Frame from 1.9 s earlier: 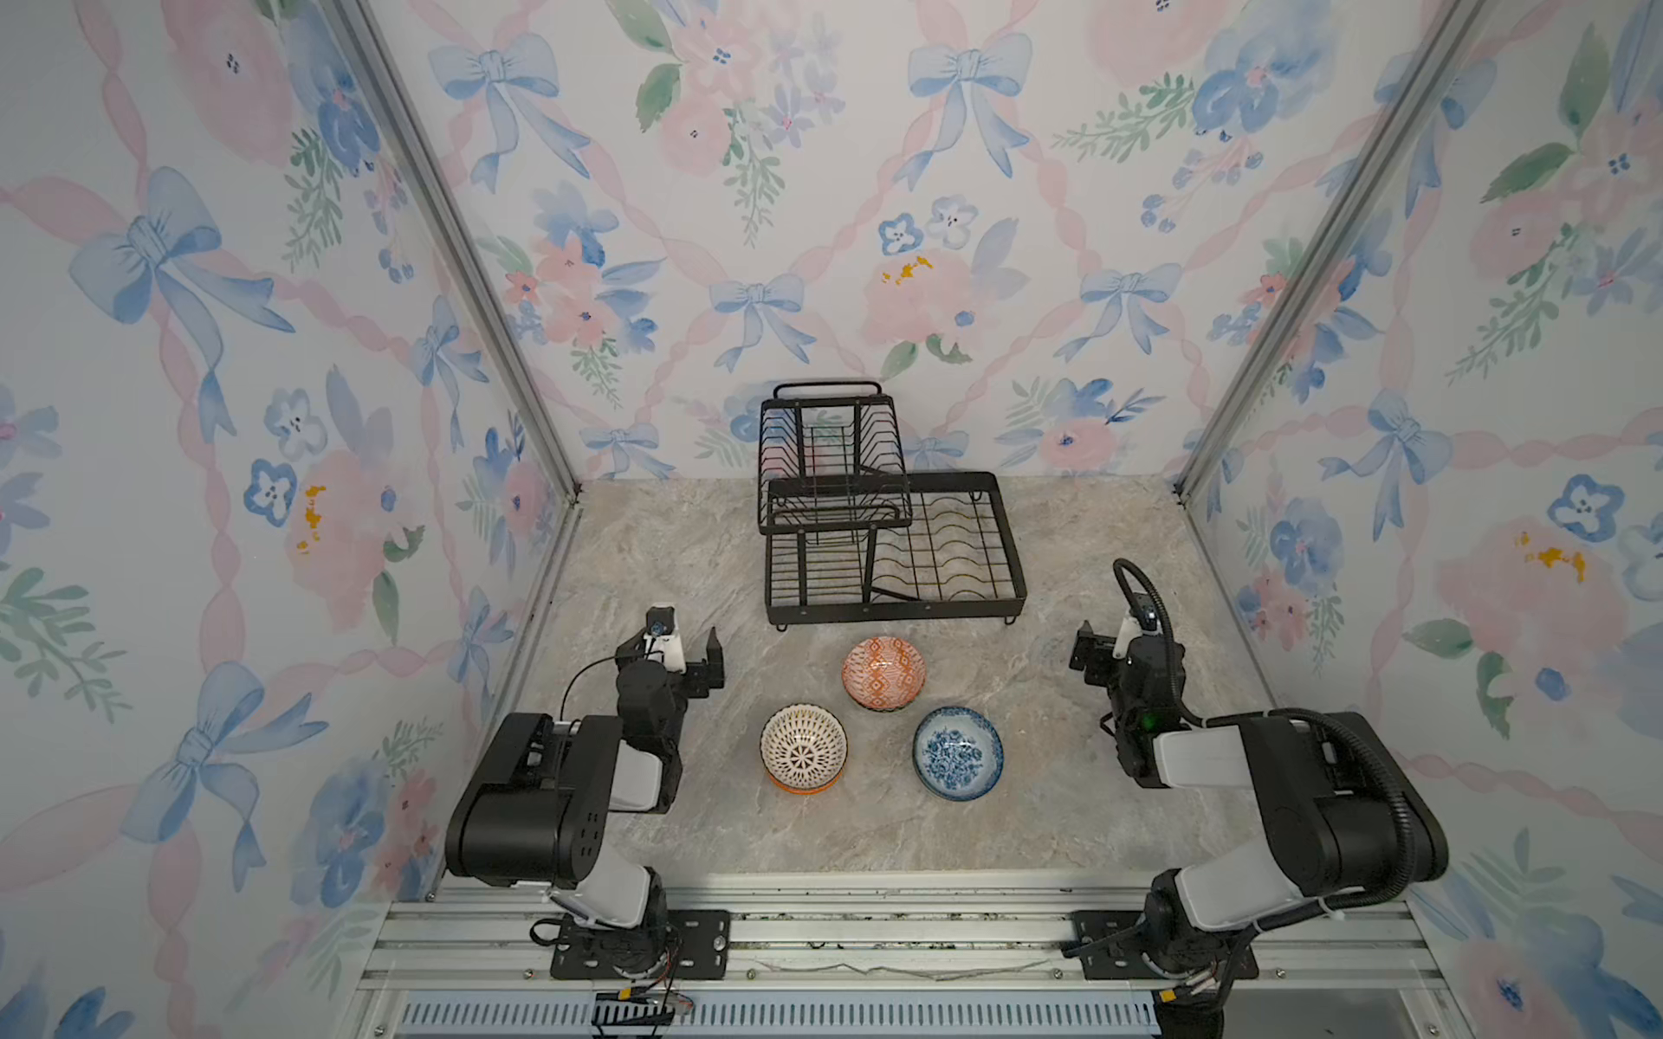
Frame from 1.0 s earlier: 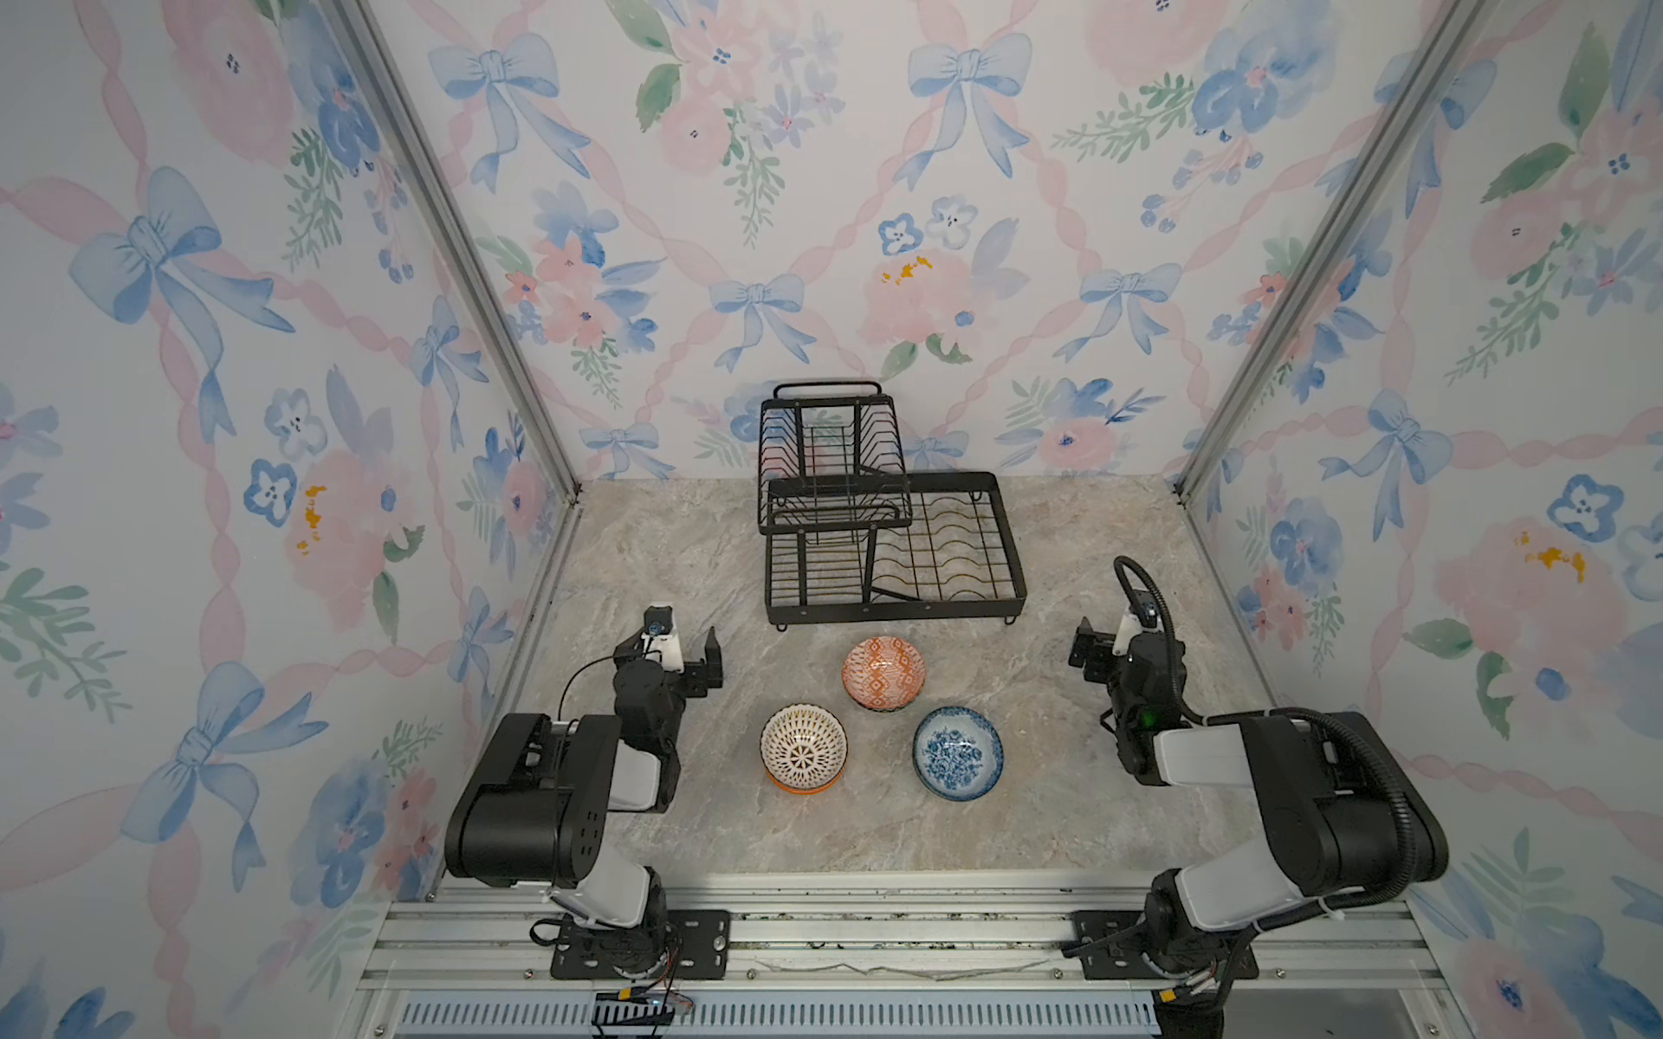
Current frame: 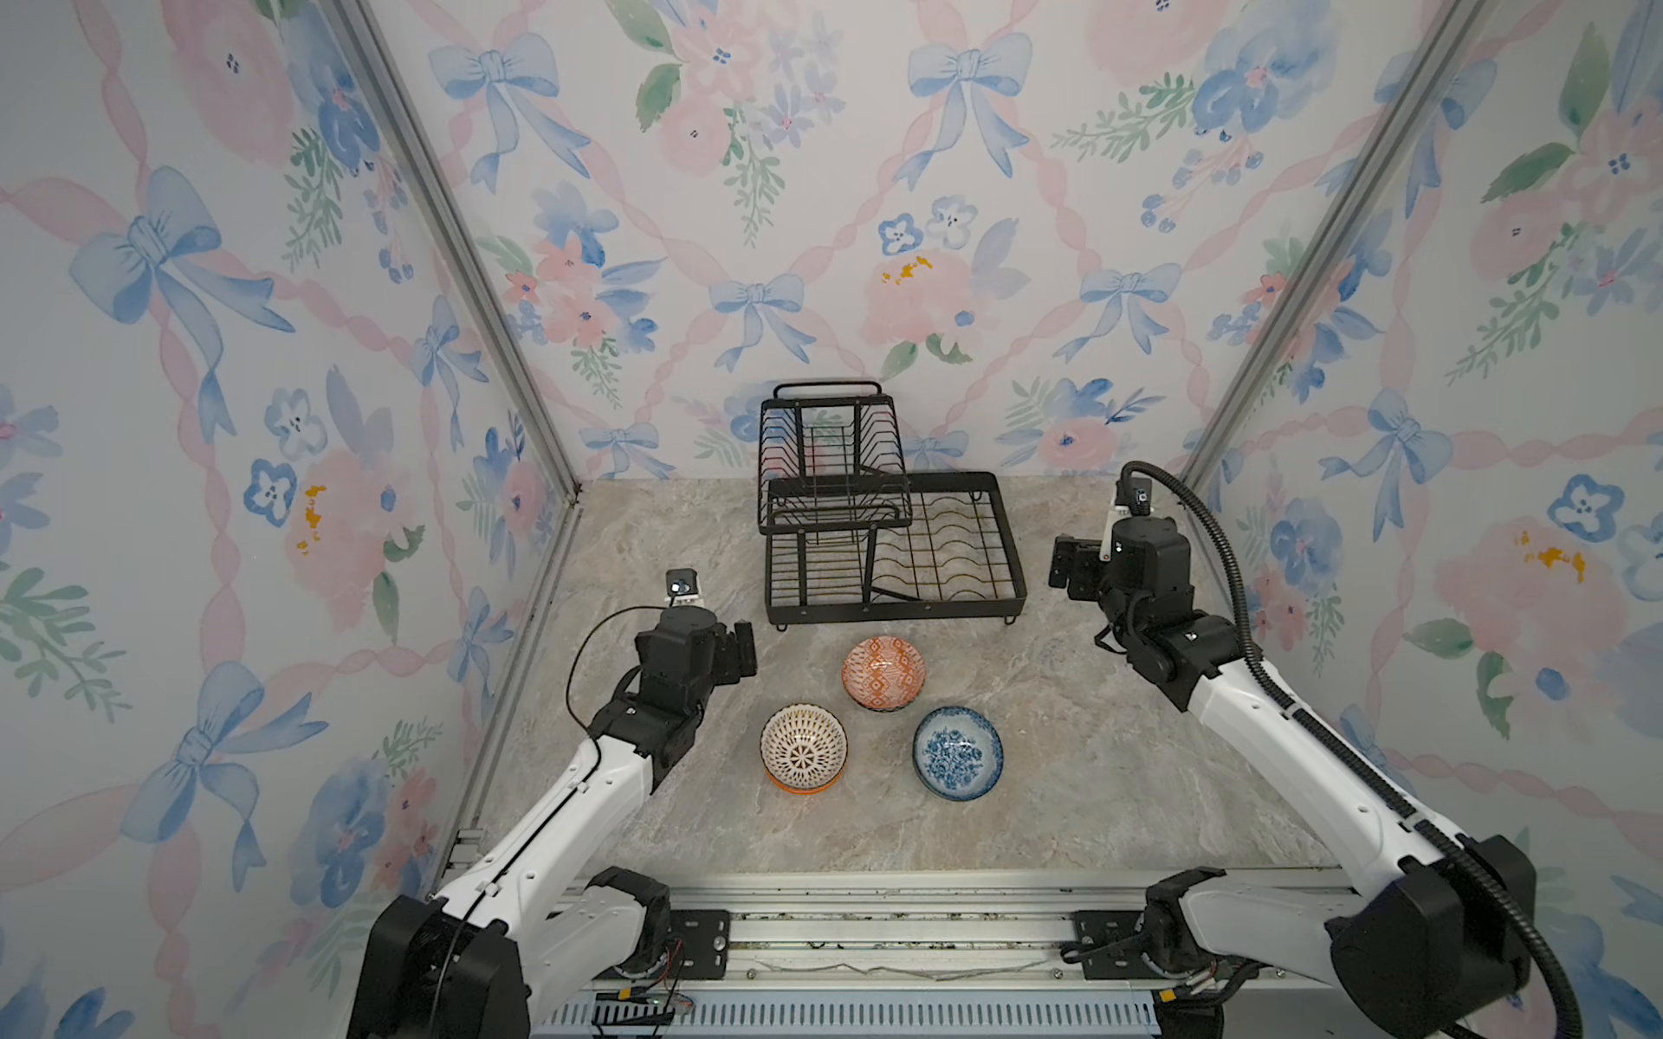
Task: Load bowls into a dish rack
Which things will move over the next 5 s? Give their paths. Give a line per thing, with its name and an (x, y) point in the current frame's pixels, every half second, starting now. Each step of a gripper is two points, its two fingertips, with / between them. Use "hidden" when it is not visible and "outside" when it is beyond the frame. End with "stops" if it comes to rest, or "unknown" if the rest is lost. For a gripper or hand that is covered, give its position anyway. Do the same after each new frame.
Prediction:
white bowl with dark lattice pattern: (803, 745) (803, 745) (802, 744) (801, 742) (800, 740) (822, 665) (864, 620) (911, 582) (957, 545) (969, 534) (973, 517)
left gripper: (754, 639)/(712, 623) (780, 709)/(755, 701) (789, 739)/(772, 736) (787, 741)/(772, 742) (785, 743)/(772, 748) (804, 674)/(791, 674) (847, 628)/(835, 625) (895, 588)/(884, 582) (944, 548)/(933, 539) (957, 534)/(943, 524) (932, 517)/(906, 507)
right gripper: (1052, 553)/(1081, 540) (1030, 624)/(1040, 596) (1020, 654)/(1023, 620) (1018, 658)/(1021, 623) (1016, 662)/(1019, 626) (1012, 658)/(1010, 622) (1008, 625)/(1006, 592) (1005, 585)/(1004, 557) (1001, 546)/(1001, 521) (997, 539)/(1005, 526) (1000, 525)/(1009, 515)

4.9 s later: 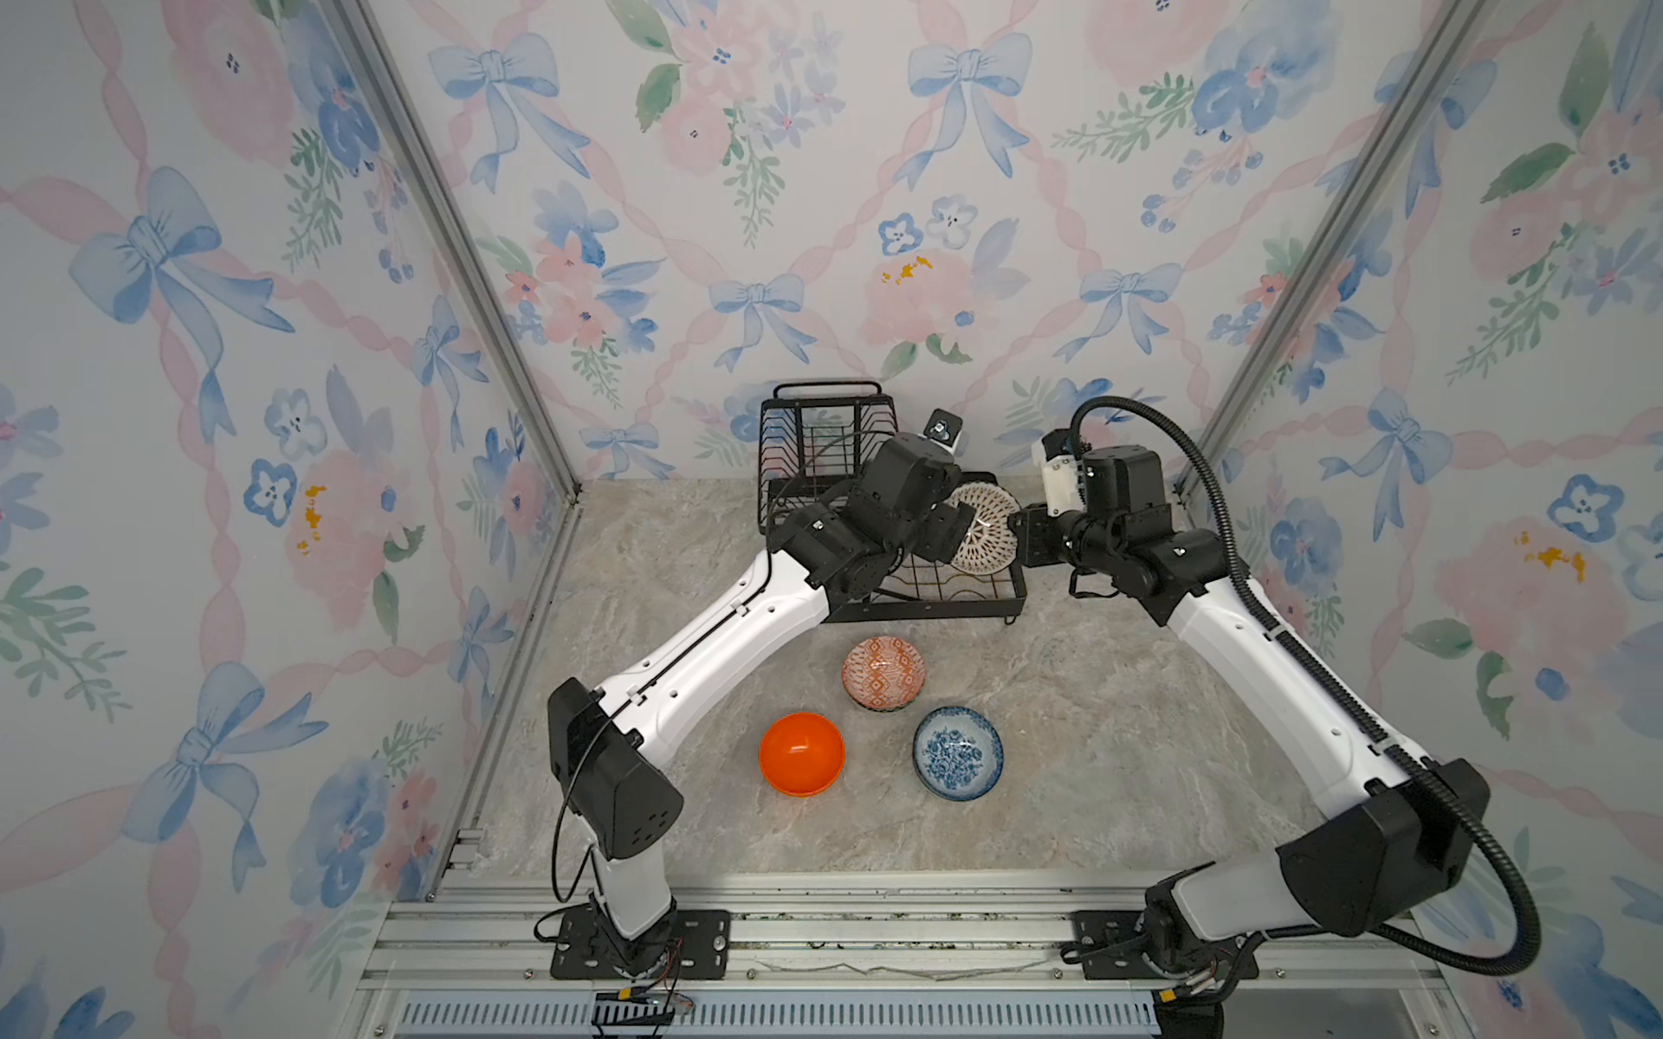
white bowl with dark lattice pattern: (977, 527) (956, 478) (945, 471) (929, 479) (913, 488) (899, 496) (888, 502) (877, 507) stops
left gripper: (972, 519)/(943, 512) (774, 507)/(756, 488) (740, 550)/(724, 532) (746, 574)/(736, 550) (753, 585)/(745, 557) stops
right gripper: (1006, 532)/(1013, 522) (980, 496)/(990, 488) (966, 480)/(976, 472) (943, 492)/(953, 483) (923, 502)/(934, 491) (911, 509)/(921, 498) (902, 515)/(913, 504) (890, 520)/(900, 510) stops

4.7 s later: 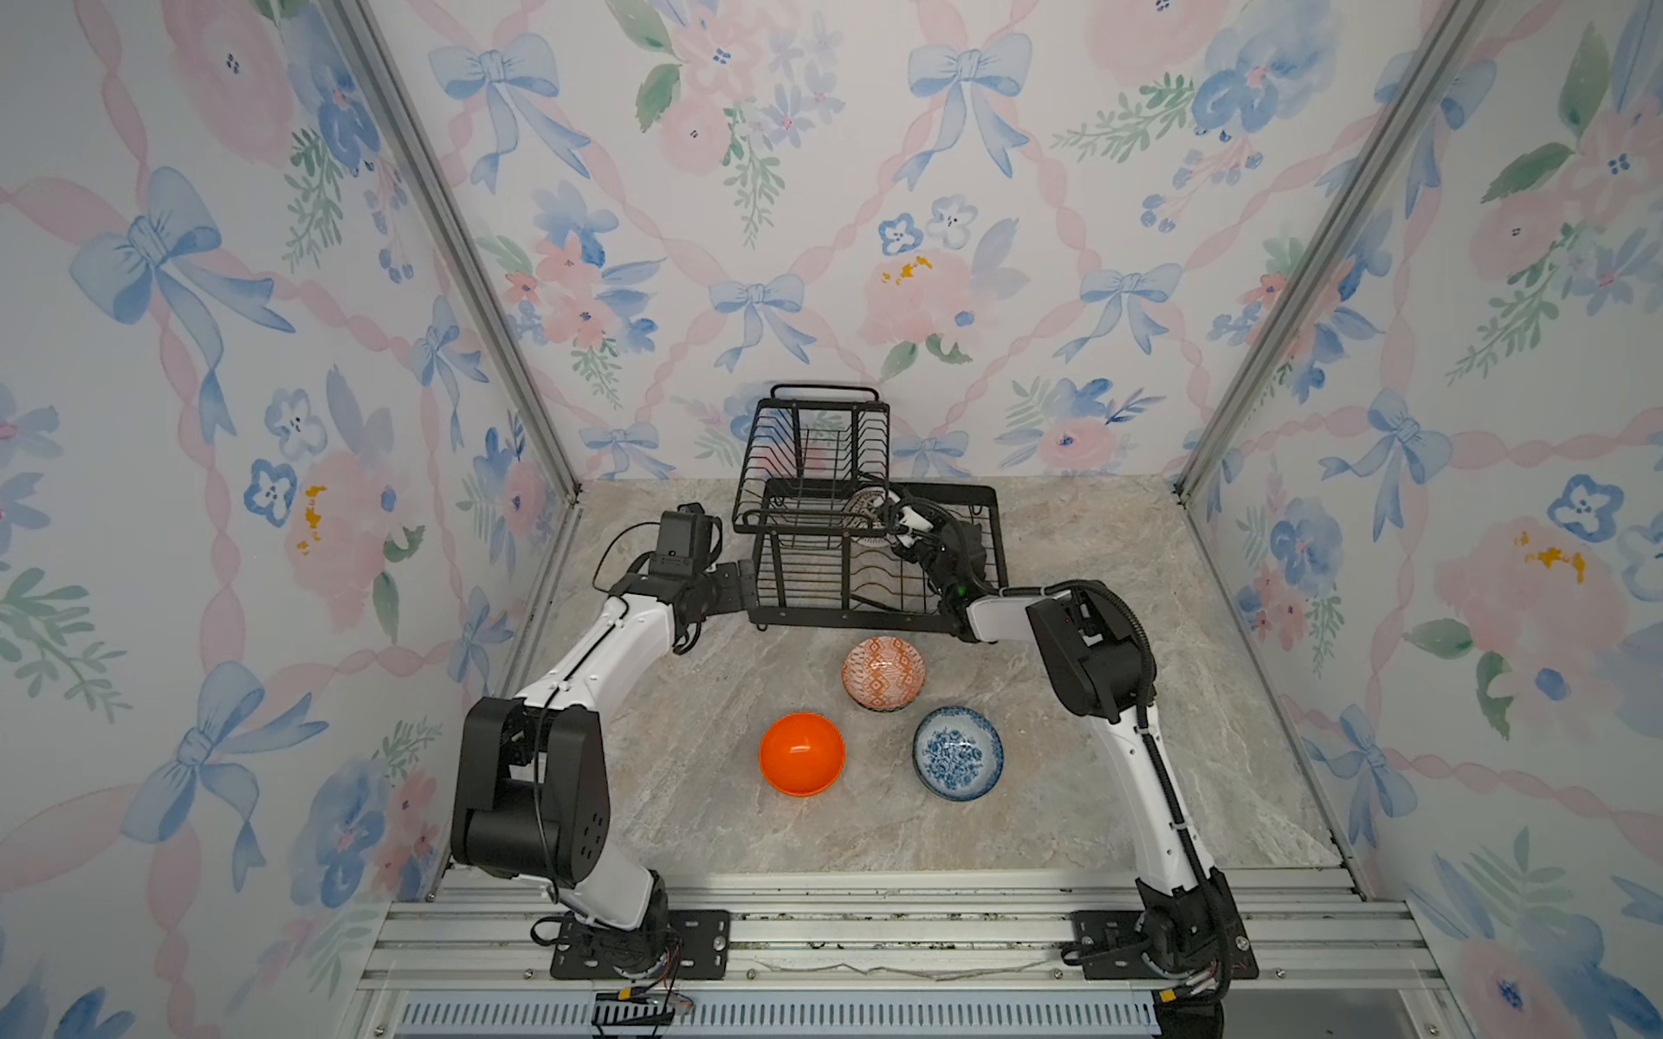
left gripper: (756, 592)/(748, 564) (757, 593)/(749, 565) (758, 594)/(750, 566) (759, 596)/(750, 568) (761, 608)/(746, 580) (797, 635)/(787, 603) (849, 675)/(851, 641) (865, 685)/(864, 658) (865, 682)/(859, 665) stops
right gripper: (881, 530)/(897, 512) (888, 534)/(904, 514) (896, 537)/(911, 517) (906, 541)/(921, 520) (935, 547)/(950, 526) (986, 585)/(996, 558) (1005, 635)/(1007, 598) (1001, 650)/(1001, 614) stops

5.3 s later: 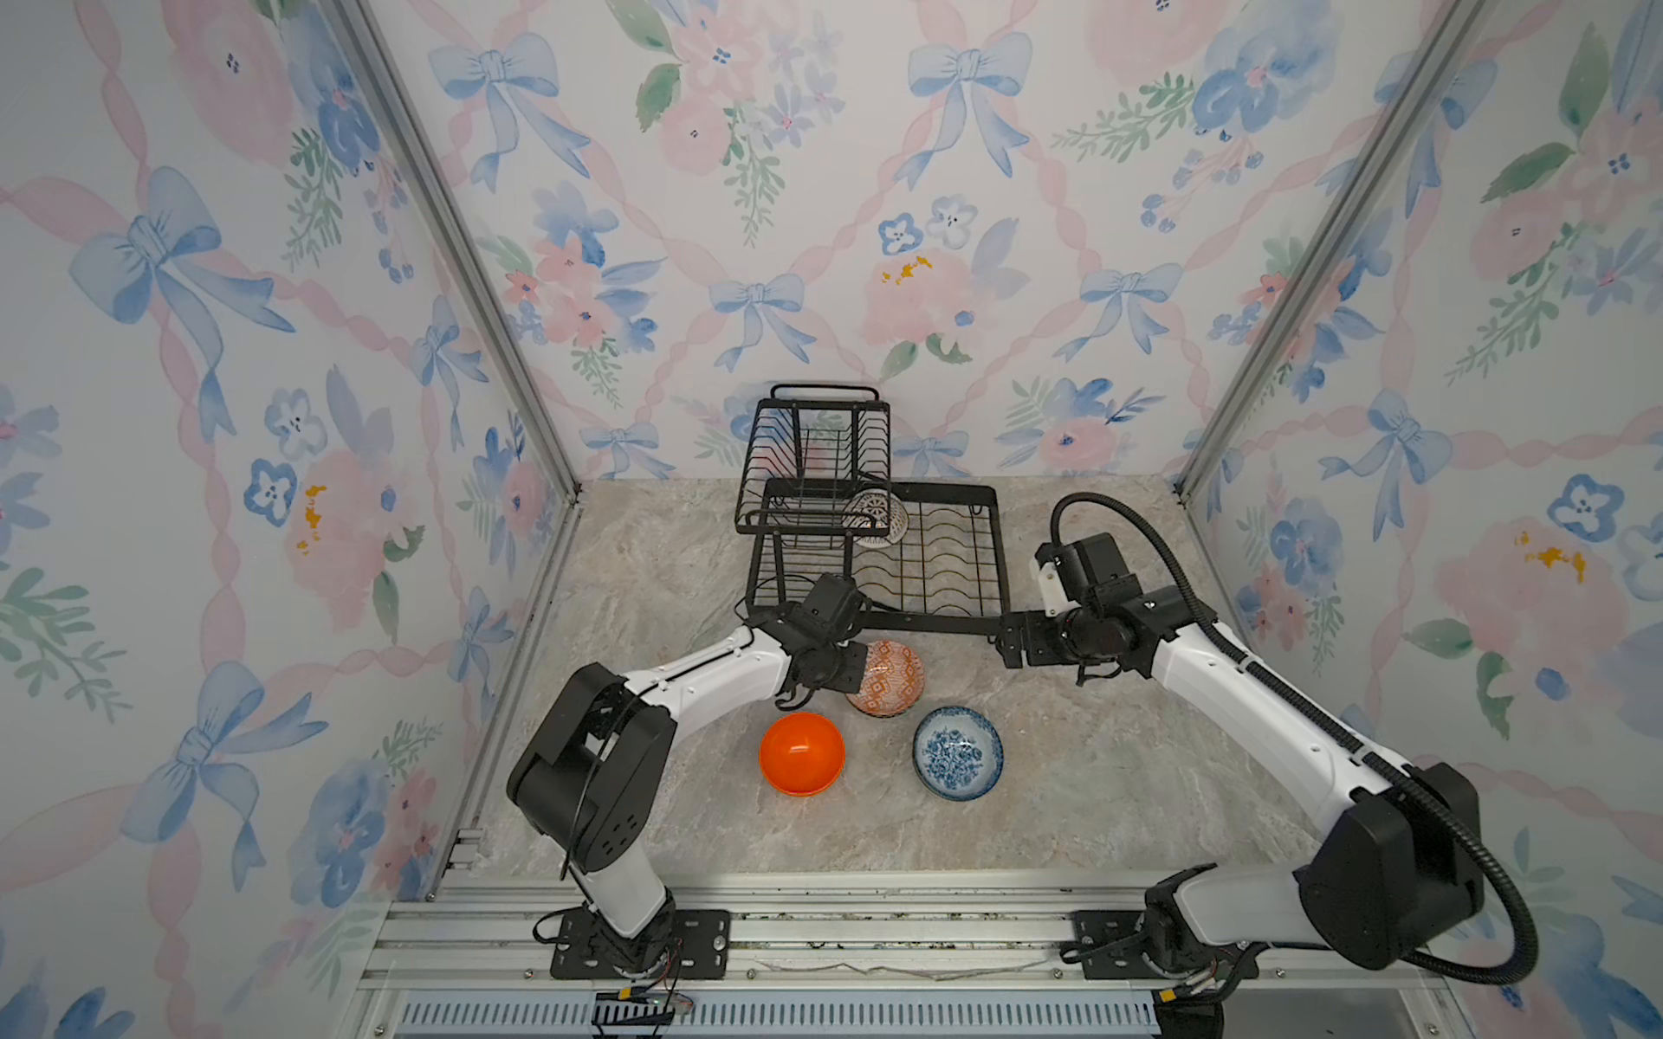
plain orange bowl: (803, 753) (803, 753) (803, 753) (806, 756) (828, 712) (881, 602) (929, 542) (952, 535) (974, 527) stops
left gripper: (863, 678)/(855, 660) (825, 711)/(817, 689) (794, 744)/(784, 722) (793, 762)/(775, 756) (809, 713)/(795, 715) (863, 605)/(850, 603) (916, 542)/(903, 534) (939, 535)/(926, 526) (961, 527)/(948, 517) (924, 539)/(910, 523) (887, 551)/(872, 530)
right gripper: (1000, 655)/(998, 621) (998, 656)/(995, 622) (995, 657)/(993, 623) (995, 657)/(993, 623) (994, 650)/(993, 615) (1000, 613)/(998, 578) (1009, 568)/(1006, 537) (1005, 553)/(1009, 530) stops

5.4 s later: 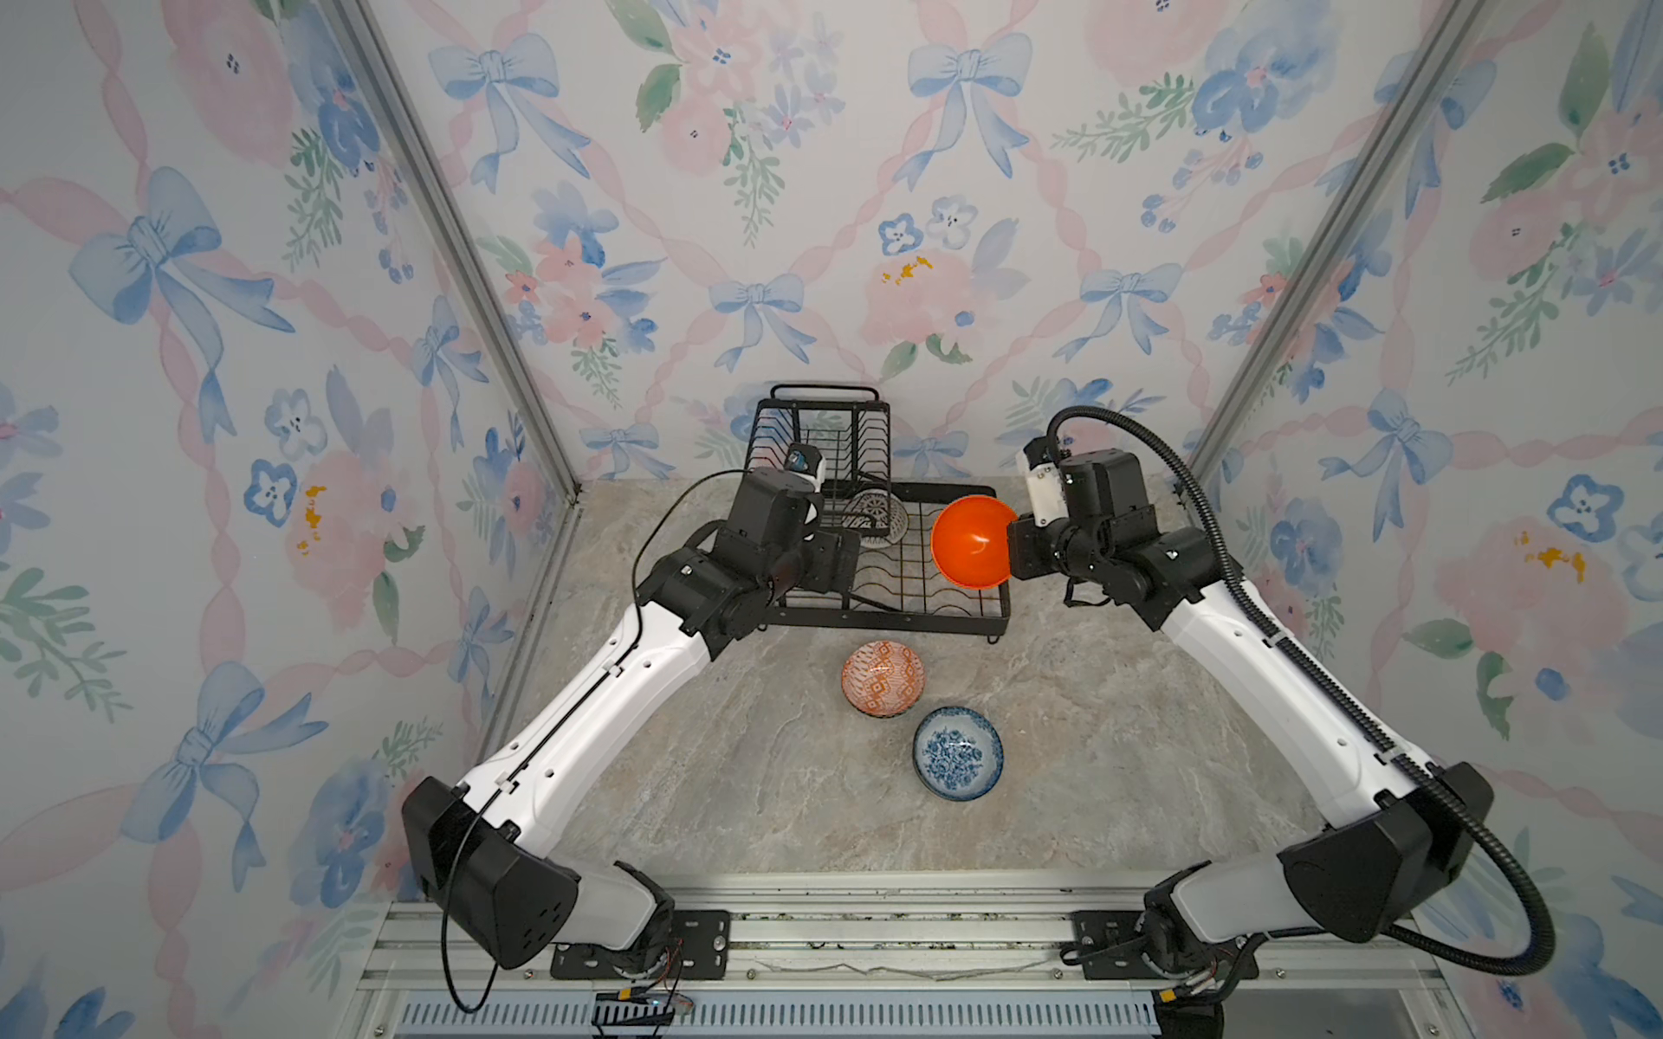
plain orange bowl: (977, 540) (977, 540) (967, 532) (958, 528) (951, 525) (943, 522) (939, 522) (942, 514) (946, 504) stops
left gripper: (857, 561)/(842, 535) (800, 624)/(789, 593) (789, 645)/(779, 611) (784, 648)/(774, 614) stops
right gripper: (1003, 545)/(1013, 535) (1001, 545)/(1011, 535) (992, 539)/(1003, 529) (980, 538)/(992, 527) (968, 538)/(980, 527) (956, 538)/(969, 527) (947, 538)/(961, 527) (946, 529)/(959, 519) (946, 519)/(959, 509) stops

